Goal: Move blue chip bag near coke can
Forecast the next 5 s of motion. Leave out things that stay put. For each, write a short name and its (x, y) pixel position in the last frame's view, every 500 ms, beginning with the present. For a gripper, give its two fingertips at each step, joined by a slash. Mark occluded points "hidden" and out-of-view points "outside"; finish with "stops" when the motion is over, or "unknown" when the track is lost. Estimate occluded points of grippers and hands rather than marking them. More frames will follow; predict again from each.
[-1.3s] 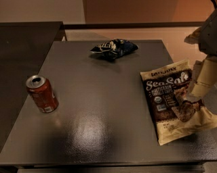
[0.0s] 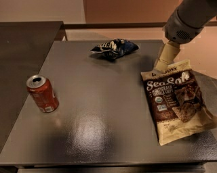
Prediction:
blue chip bag: (115, 49) (115, 49) (115, 49) (115, 49) (114, 49) (112, 50) (111, 51) (107, 52) (99, 60) (90, 71) (85, 79)
robot gripper: (157, 72)/(163, 29) (141, 64)/(148, 36) (130, 60)/(135, 40) (122, 60)/(126, 41) (117, 61)/(121, 41) (118, 56)/(120, 43) (118, 50)/(118, 45) (115, 53)/(115, 47) (107, 61)/(108, 55) (100, 71)/(100, 64) (95, 79)/(96, 71)

